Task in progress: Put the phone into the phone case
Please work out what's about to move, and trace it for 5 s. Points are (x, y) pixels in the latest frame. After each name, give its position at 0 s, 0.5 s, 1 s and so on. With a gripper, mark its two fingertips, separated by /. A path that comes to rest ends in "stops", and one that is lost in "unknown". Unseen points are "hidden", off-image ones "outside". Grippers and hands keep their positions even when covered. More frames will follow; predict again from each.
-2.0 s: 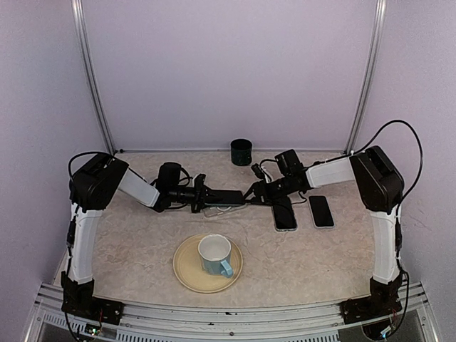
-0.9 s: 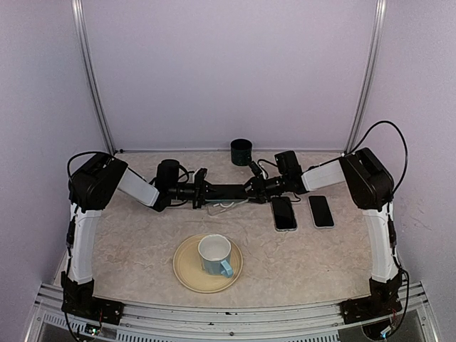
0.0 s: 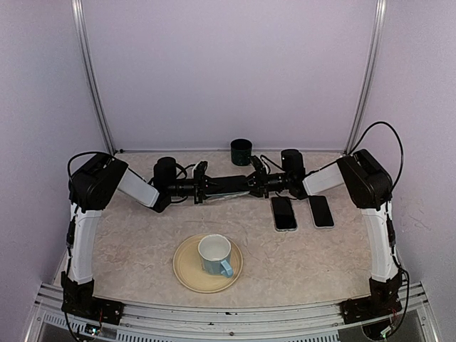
black smartphone: (227, 185) (225, 185) (223, 185) (227, 182) (232, 181) (235, 182) (237, 182) (239, 182) (239, 185) (238, 190) (239, 192)
clear phone case: (227, 190) (226, 189) (224, 188) (228, 185) (232, 182) (235, 183) (237, 183) (239, 183) (239, 186) (238, 191) (239, 192)
robot's left gripper: (225, 188)/(225, 187) (223, 189)/(223, 184) (218, 188)/(221, 179) (209, 183)/(214, 172) (201, 177)/(206, 166) (216, 181)/(219, 172) (225, 183)/(227, 177) (228, 181)/(228, 180) (227, 184)/(228, 183) (226, 187)/(226, 186) (227, 188)/(228, 188)
robot's right gripper: (237, 186)/(238, 189) (236, 187)/(237, 189) (237, 186)/(237, 188) (241, 183)/(241, 184) (245, 180)/(245, 181) (250, 180)/(250, 181) (252, 181)/(252, 181) (254, 182)/(253, 183) (254, 182)/(253, 183) (255, 181)/(253, 181) (254, 184)/(253, 185)

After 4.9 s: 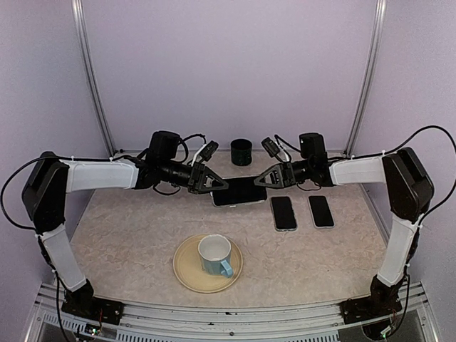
black smartphone: (239, 191) (239, 194) (238, 194) (242, 184) (243, 181) (245, 180) (246, 180) (246, 180) (246, 180) (248, 179) (249, 177)
clear phone case: (239, 192) (239, 194) (238, 194) (242, 185) (243, 182) (245, 181) (246, 180) (246, 180) (246, 180) (248, 179) (249, 177)
robot's right gripper: (254, 183)/(253, 183) (253, 186)/(253, 187) (255, 186)/(254, 186) (260, 175)/(259, 176) (261, 173)/(260, 174) (262, 173)/(261, 173) (263, 173)/(262, 173) (263, 172)/(262, 172) (264, 171)/(263, 171) (264, 172)/(263, 172) (265, 163)/(262, 165)

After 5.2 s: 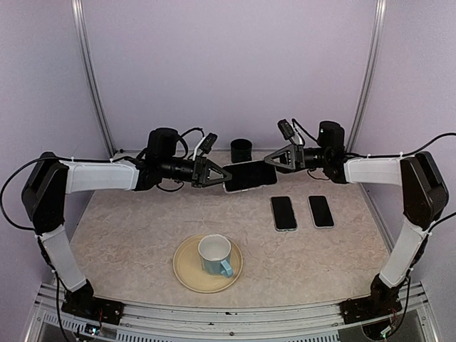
black smartphone: (249, 176) (242, 159) (240, 146) (240, 143) (240, 144) (239, 143) (242, 148) (247, 154) (251, 165) (249, 185) (246, 194)
clear phone case: (249, 177) (242, 160) (240, 146) (240, 143) (240, 144) (239, 143) (242, 148) (247, 155) (251, 165) (249, 185) (246, 195)
robot's left gripper: (230, 178)/(231, 177) (225, 166)/(225, 166) (223, 159)/(224, 158) (226, 158)/(226, 157) (229, 161)/(229, 160) (228, 160)/(228, 160) (226, 162)/(227, 157) (213, 171)/(215, 163) (196, 170)/(207, 163) (187, 181)/(204, 176) (185, 182)/(203, 176)
robot's right gripper: (266, 160)/(263, 163) (269, 153)/(269, 159) (261, 149)/(262, 157) (254, 145)/(253, 150) (245, 147)/(244, 151) (242, 147)/(242, 149) (239, 148)/(239, 149) (243, 156)/(243, 157) (257, 164)/(257, 165) (253, 187)/(254, 188) (246, 203)/(247, 203)

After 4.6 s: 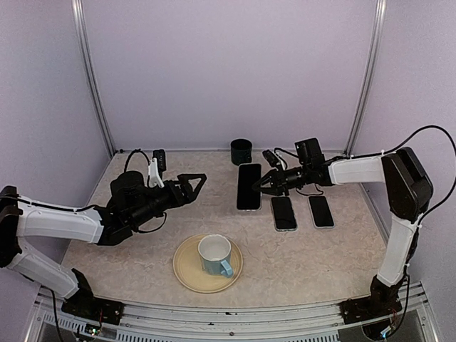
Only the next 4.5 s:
black smartphone: (249, 187) (246, 195) (243, 204) (241, 210) stops
clear phone case: (249, 187) (246, 196) (243, 205) (241, 211) stops
robot's left gripper: (186, 182)/(204, 176) (185, 182)/(203, 176) (184, 182)/(201, 175) (182, 184)/(199, 177) (180, 186)/(198, 179) (180, 186)/(197, 178) (172, 183)/(190, 174) (153, 182)/(175, 175) (128, 170)/(154, 167) (100, 166)/(124, 160)
robot's right gripper: (253, 188)/(254, 189) (246, 203)/(247, 204) (245, 210)/(246, 211) (243, 210)/(245, 212) (244, 212)/(248, 214) (245, 212)/(250, 215) (247, 211)/(255, 214) (251, 197)/(262, 198) (277, 180)/(298, 173) (323, 168)/(348, 164)

